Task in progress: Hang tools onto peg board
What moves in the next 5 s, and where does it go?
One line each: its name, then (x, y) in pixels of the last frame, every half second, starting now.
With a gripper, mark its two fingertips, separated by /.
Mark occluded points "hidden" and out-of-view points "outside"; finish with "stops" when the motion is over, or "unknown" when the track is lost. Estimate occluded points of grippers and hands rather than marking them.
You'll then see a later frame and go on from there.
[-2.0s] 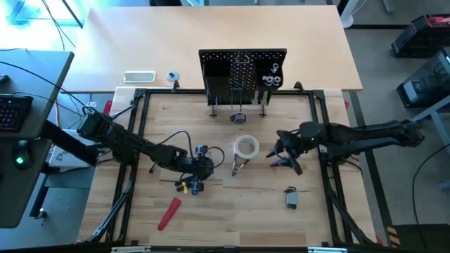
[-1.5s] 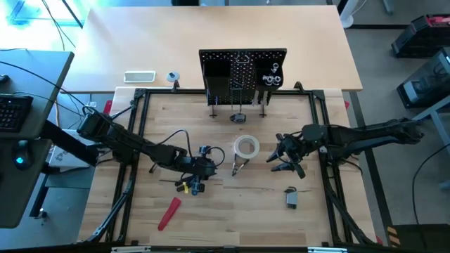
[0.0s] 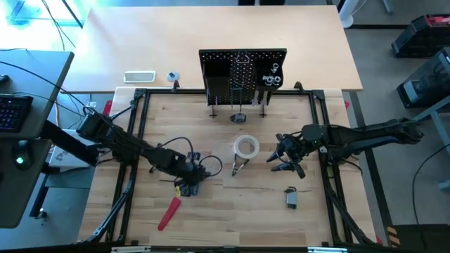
blue T-handle hex key: (186, 183) (186, 183) (186, 183) (186, 183) (186, 183) (186, 183) (188, 179) (200, 162) (207, 145) (209, 131) (211, 121)
robot's left gripper: (200, 176)/(199, 180) (182, 175)/(181, 180) (181, 172)/(180, 180) (173, 175)/(172, 182) (172, 177)/(171, 184) (175, 176)/(174, 182) (177, 178)/(177, 178) (190, 166)/(190, 166) (203, 147)/(203, 147) (209, 135)/(209, 135) (211, 124)/(211, 124)
robot's right gripper: (271, 170)/(267, 162) (271, 170)/(267, 162) (270, 170)/(267, 162) (269, 168)/(265, 160) (267, 163)/(263, 154) (267, 163)/(263, 154) (267, 164)/(264, 155) (271, 164)/(269, 157) (268, 159)/(266, 151) (262, 162)/(260, 153) (264, 167)/(261, 158)

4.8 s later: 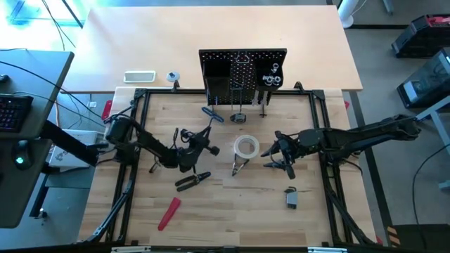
blue T-handle hex key: (210, 122) (213, 118) (217, 121) (220, 123) (220, 121) (216, 119) (213, 118) (212, 117) (212, 115) (212, 111) (214, 105)
robot's left gripper: (210, 128)/(210, 128) (214, 121)/(214, 121) (215, 125)/(215, 125) (222, 127)/(222, 127) (221, 125)/(221, 125) (211, 125)/(211, 125) (214, 122)/(214, 122) (213, 122)/(213, 122) (214, 120)/(214, 120) (214, 117)/(214, 117) (216, 111)/(216, 111)

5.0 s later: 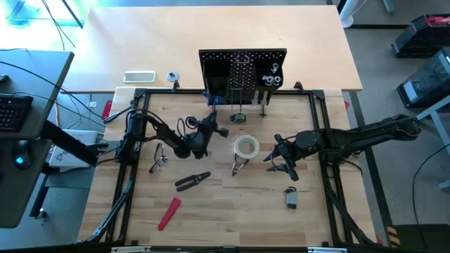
robot's left gripper: (216, 111)/(216, 111) (214, 107)/(215, 107) (214, 105)/(217, 107) (211, 107)/(220, 111) (211, 115)/(221, 120) (213, 126)/(223, 132) (218, 143)/(226, 151) (221, 149)/(228, 158) (225, 155)/(230, 165) (227, 159)/(232, 169) (227, 159)/(232, 170)
robot's right gripper: (267, 170)/(263, 161) (267, 170)/(263, 161) (266, 170)/(263, 161) (267, 170)/(264, 162) (267, 170)/(264, 162) (268, 169)/(266, 160) (259, 164)/(258, 156) (253, 159)/(252, 151) (250, 161)/(248, 154) (249, 164)/(248, 157) (249, 166)/(248, 159)

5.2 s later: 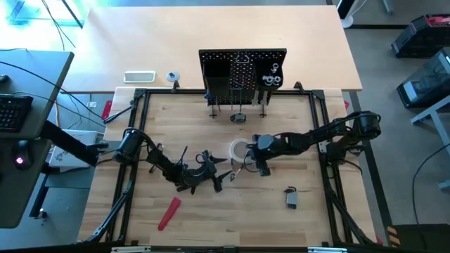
white tape roll: (242, 150) (242, 150) (243, 150) (244, 150) (244, 150) (244, 150) (244, 150) (245, 149) (245, 149) (247, 141) (239, 122)
robot's right gripper: (249, 166)/(248, 159) (249, 165)/(248, 159) (247, 162)/(246, 160) (246, 160)/(246, 160) (248, 161)/(248, 160) (249, 165)/(247, 159) (247, 162)/(245, 156) (248, 167)/(245, 160) (248, 166)/(247, 163) (248, 154)/(247, 151) (238, 135)/(238, 132)

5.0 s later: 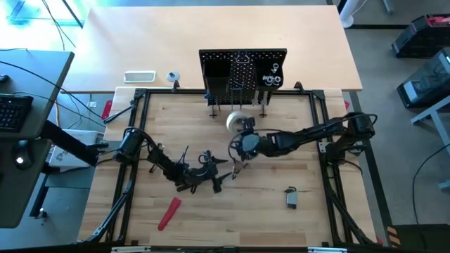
white tape roll: (239, 122) (239, 116) (240, 109) (239, 108) (239, 106) (239, 106) (238, 107) (238, 109) stops
robot's right gripper: (238, 135)/(238, 132) (234, 124)/(234, 121) (235, 119)/(235, 116) (234, 117)/(235, 114) (234, 115)/(234, 112) (235, 114)/(235, 110) (234, 116)/(234, 112) (233, 119)/(233, 115) (233, 122)/(234, 115) (236, 128)/(237, 121) (242, 139)/(244, 132)

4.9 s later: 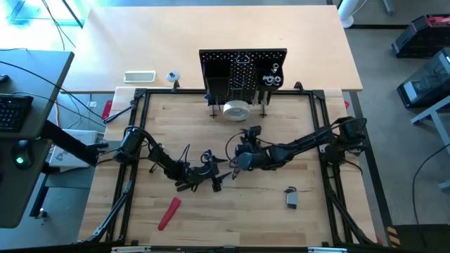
robot's left gripper: (228, 161)/(231, 172) (229, 162)/(232, 173) (231, 164)/(233, 176) (221, 171)/(221, 183) (191, 161)/(192, 173) (186, 162)/(188, 175) (186, 171)/(187, 183) (186, 176)/(187, 185) stops
robot's right gripper: (240, 136)/(242, 129) (248, 153)/(248, 146) (250, 171)/(249, 164) (250, 186)/(250, 178) (250, 186)/(249, 178) (250, 186)/(249, 179) (250, 186)/(249, 179) (250, 186)/(249, 179) (250, 187)/(249, 179) (249, 187)/(249, 179) (247, 183)/(245, 177)

